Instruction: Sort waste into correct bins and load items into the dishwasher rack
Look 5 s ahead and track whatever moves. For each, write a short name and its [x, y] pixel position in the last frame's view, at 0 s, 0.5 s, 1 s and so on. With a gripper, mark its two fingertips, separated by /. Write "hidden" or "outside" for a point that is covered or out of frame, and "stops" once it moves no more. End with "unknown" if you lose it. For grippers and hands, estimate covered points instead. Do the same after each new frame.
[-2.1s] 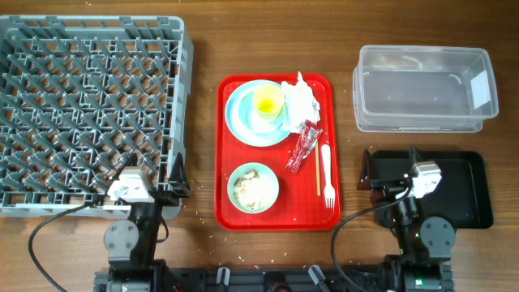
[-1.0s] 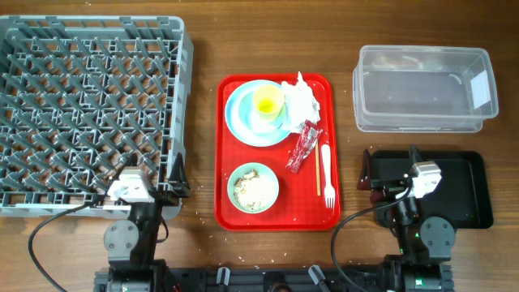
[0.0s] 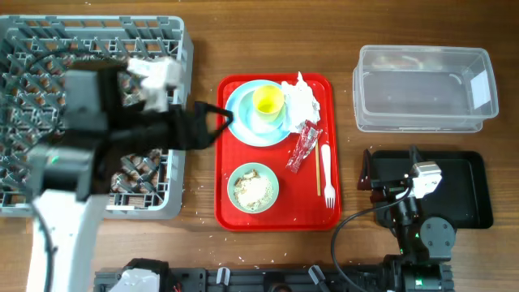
yellow cup: [268, 102] [268, 102] [268, 102] hidden hidden [203, 61] [99, 78] [94, 86] [91, 93] [93, 96] [92, 99]
robot's left gripper: [196, 115]/[230, 116] [259, 95]/[290, 98] [281, 96]/[299, 106] [280, 103]/[290, 108] [280, 109]/[280, 109] [190, 44]/[190, 44] [78, 75]/[78, 75] [89, 75]/[89, 75] [56, 104]/[56, 98] [108, 62]/[108, 62] [85, 84]/[85, 84]

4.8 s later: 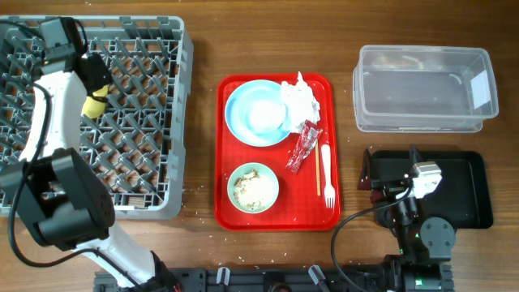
light blue bowl: [261, 109] [261, 109] [261, 109] [261, 109] [259, 108] [230, 96] [138, 77] [125, 98] [111, 120] [103, 125] [99, 141]
robot's left gripper: [91, 81]/[91, 81] [47, 85]/[47, 85] [237, 88]/[268, 87] [272, 116]/[292, 121] [278, 121]/[278, 121] [270, 92]/[270, 92] [118, 64]/[118, 64] [94, 109]/[94, 109] [92, 107]/[92, 107] [91, 117]/[91, 117] [63, 171]/[67, 159]

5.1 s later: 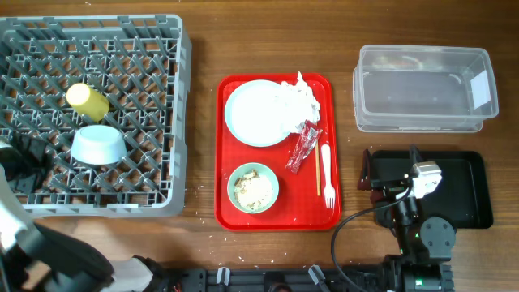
large crumpled white napkin: [299, 109] [299, 109] [299, 109] [299, 109] [299, 109] [299, 109] [299, 109] [299, 109] [301, 109] [297, 113] [292, 117]
robot's left gripper: [56, 163]/[57, 161] [102, 128]/[102, 128] [78, 144]/[78, 144] [238, 136]/[268, 135] [265, 121]/[284, 129] [161, 93]/[199, 80] [136, 92]/[174, 74] stops
robot's right gripper: [366, 151]/[409, 146] [366, 151]/[408, 146] [366, 151]/[409, 146] [366, 151]/[409, 146] [366, 151]/[409, 146] [366, 151]/[409, 146] [381, 163]/[380, 143] [288, 73]/[326, 67] [301, 106]/[302, 106] [307, 83]/[307, 83] [293, 106]/[295, 106]

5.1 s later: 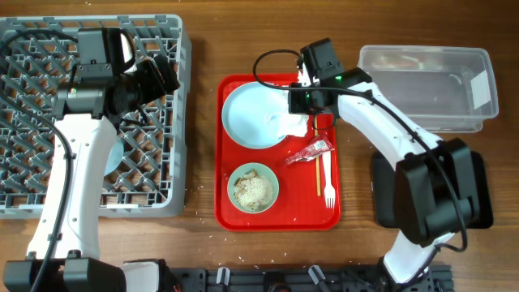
large crumpled white napkin: [291, 118] [406, 88] hidden [403, 94] [403, 94] [403, 94] hidden hidden [403, 94] stops
small crumpled white napkin: [302, 94] [302, 94] [302, 94] [302, 94] [302, 98] [364, 80] hidden hidden [401, 100] stops
red plastic wrapper: [311, 150] [311, 150] [311, 150] [311, 150] [311, 150] [311, 150] [311, 150] [311, 150] [311, 150] [309, 152] [382, 90]
robot's right gripper: [296, 103]/[296, 103] [424, 47]/[445, 62] [305, 72]/[326, 74] [298, 89]/[308, 91] [303, 97]/[303, 97] [414, 54]/[415, 54] [346, 80]/[379, 96] [303, 146]/[324, 164] [294, 147]/[307, 167] [295, 158]/[298, 163] [377, 82]/[377, 83]

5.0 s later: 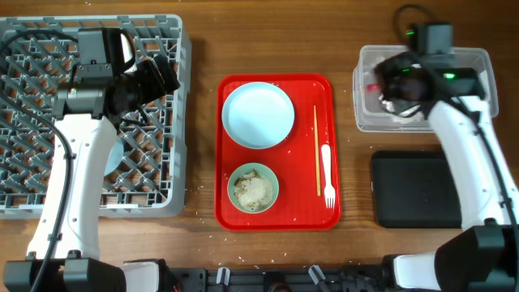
pale green bowl: [253, 188] [253, 188] [253, 188] [253, 188] [253, 188] [253, 188] hidden [262, 190] [286, 191] [356, 166] [426, 159]
rice and food scraps: [253, 191] [253, 191] [253, 191] [253, 191] [253, 191] [253, 191] hidden hidden [282, 195] hidden [427, 162]
robot's right gripper: [386, 80]/[386, 80] [385, 45]/[409, 75] [295, 128]/[333, 127] [300, 142]/[327, 143] [350, 116]/[382, 131] [228, 179]/[252, 169] [222, 206]/[241, 198] [232, 207]/[233, 207] [263, 204]/[263, 204] [315, 156]/[315, 156] [432, 138]/[432, 139]

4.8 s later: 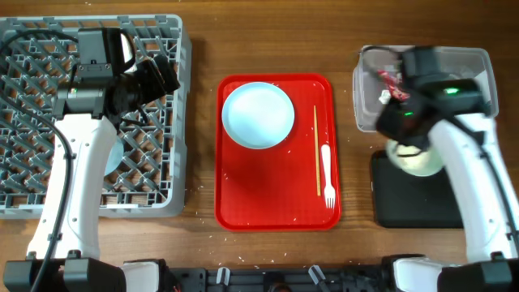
pale green bowl: [416, 149] [440, 174] [431, 175] [438, 175] [448, 171] [450, 167] [447, 166] [446, 163] [427, 147] [300, 158] [263, 171]
rice and food scraps: [416, 152] [443, 176] [437, 185] [442, 198] [445, 204] stops
robot's right gripper: [394, 132]/[395, 132] [437, 152]/[437, 152] [443, 150]/[443, 150] [464, 161]/[463, 161] [465, 157]/[465, 157] [469, 154]/[469, 154] [465, 154]/[465, 154] [467, 151]/[467, 151] [433, 138]/[433, 139] [280, 156]/[281, 156] [239, 169]/[248, 169]

